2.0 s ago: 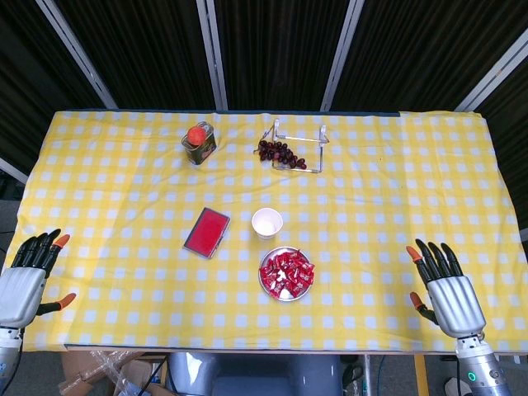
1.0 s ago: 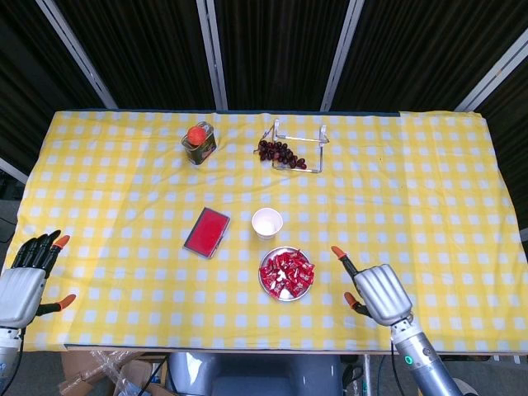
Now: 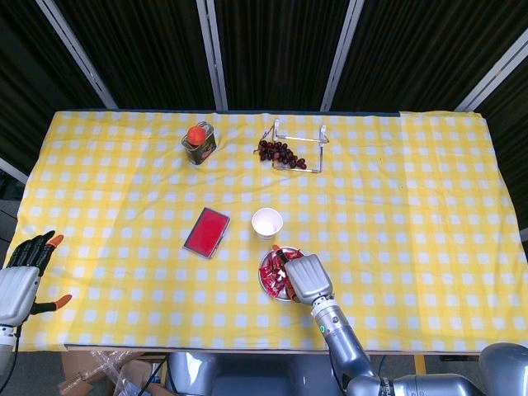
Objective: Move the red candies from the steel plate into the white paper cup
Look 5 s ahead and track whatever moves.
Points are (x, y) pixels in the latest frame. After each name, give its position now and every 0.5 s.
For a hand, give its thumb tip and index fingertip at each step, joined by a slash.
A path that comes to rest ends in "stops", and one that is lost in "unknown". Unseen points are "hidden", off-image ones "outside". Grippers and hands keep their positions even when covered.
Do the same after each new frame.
red wrapped candies: (275, 272) (274, 274) (273, 275) (272, 277) (269, 276) (269, 269) (264, 252) (259, 234) (259, 222) stops
right robot hand: (287, 284)/(274, 246) (287, 287)/(277, 256) (286, 286)/(279, 260) (284, 287)/(280, 267) (281, 283)/(277, 265) (279, 273)/(273, 256) (272, 252)/(267, 237) (266, 233)/(262, 219) (266, 223)/(262, 210) stops

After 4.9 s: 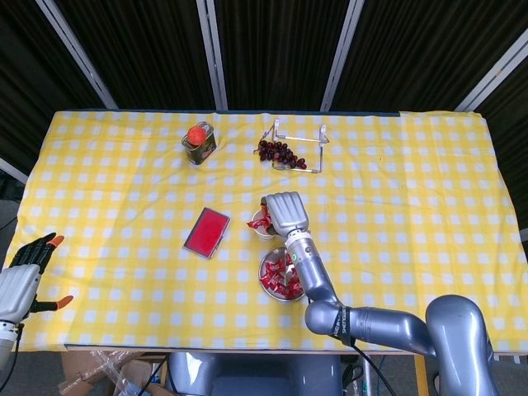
right robot hand: (268, 224)/(264, 211) (268, 224)/(263, 208) (270, 224)/(265, 209) (269, 222)/(261, 199) (269, 221)/(261, 196) (265, 217)/(256, 185) (263, 215)/(252, 177) (262, 218)/(250, 177) (270, 245)/(255, 202) (292, 282)/(277, 242) (298, 287)/(288, 254)

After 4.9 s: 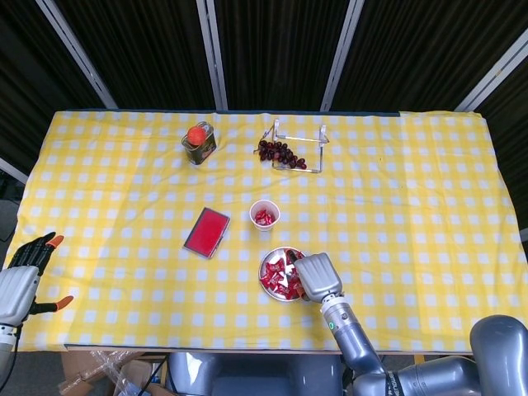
red wrapped candies: (294, 261) (294, 261) (293, 263) (293, 267) (288, 268) (283, 263) (272, 235) (264, 216) (260, 209) (263, 212) (266, 214)
right robot hand: (298, 287)/(288, 254) (298, 285)/(290, 253) (302, 281)/(295, 257) (301, 280)/(295, 261) (296, 277)/(290, 261) (291, 270)/(285, 256) (280, 246)/(275, 229) (271, 226)/(266, 210) (267, 217)/(262, 202) (270, 220)/(262, 203) (269, 219)/(259, 194)

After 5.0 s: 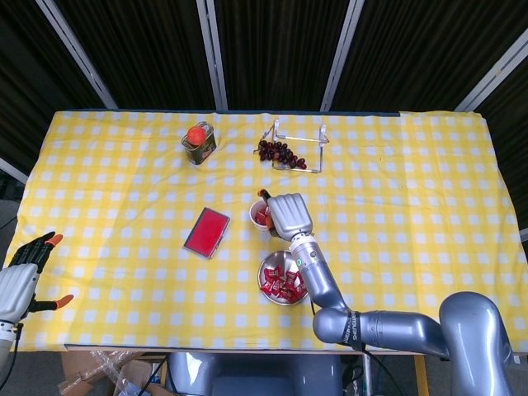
red wrapped candies: (271, 281) (271, 281) (271, 281) (271, 281) (271, 287) (270, 285) (274, 275) (280, 262) (267, 229) (257, 219) (262, 216)
right robot hand: (269, 219)/(259, 194) (277, 259)/(265, 234) (283, 292)/(269, 267) (282, 294)/(271, 270) (281, 294)/(272, 274) (279, 292)/(272, 276) (283, 276)/(277, 264) (284, 257)/(279, 247) (272, 229)/(267, 218) (261, 217)/(255, 207) (266, 214)/(262, 203)

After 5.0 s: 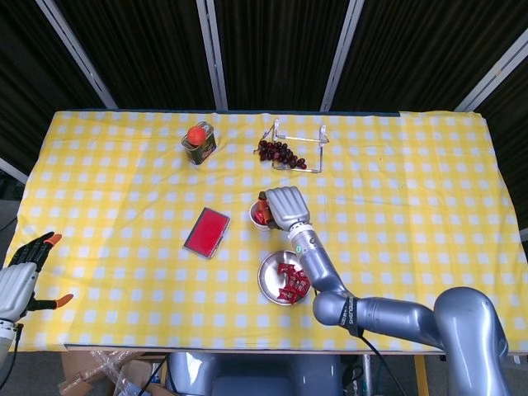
steel plate: (285, 277) (285, 277) (285, 277) (285, 277) (285, 277) (285, 277) (284, 280) (283, 281) (286, 288) (289, 292) (290, 291)
red wrapped candies: (298, 288) (298, 288) (298, 288) (298, 288) (298, 288) (296, 287) (292, 288) (289, 288) (290, 287) (290, 284) (292, 275)
right robot hand: (266, 214)/(262, 203) (269, 215)/(261, 195) (264, 229)/(254, 204) (295, 272)/(283, 241) (299, 288)/(289, 256) (299, 290)/(292, 263) (297, 295)/(290, 269) (293, 297)/(284, 270) (292, 294)/(286, 274) (291, 289)/(287, 275) (292, 279)/(288, 266)

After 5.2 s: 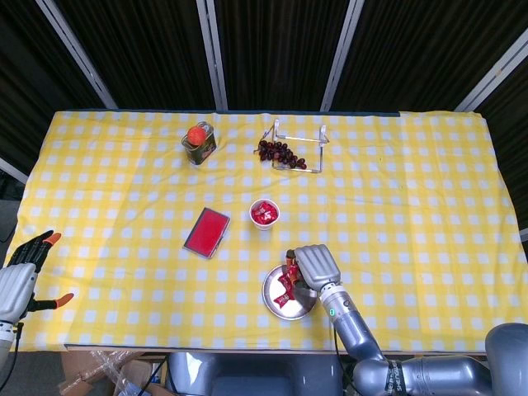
red wrapped candies: (293, 271) (290, 259) (276, 233) (267, 216) (266, 213) (263, 212) stops
right robot hand: (293, 274)/(290, 262) (289, 263)/(285, 249) (276, 237)/(272, 222) (267, 222)/(264, 207) (266, 219)/(262, 205) (262, 216)/(256, 195) (265, 213)/(258, 191) (271, 233)/(262, 208) (291, 285)/(280, 258) (289, 298)/(278, 276) (289, 297)/(280, 276)

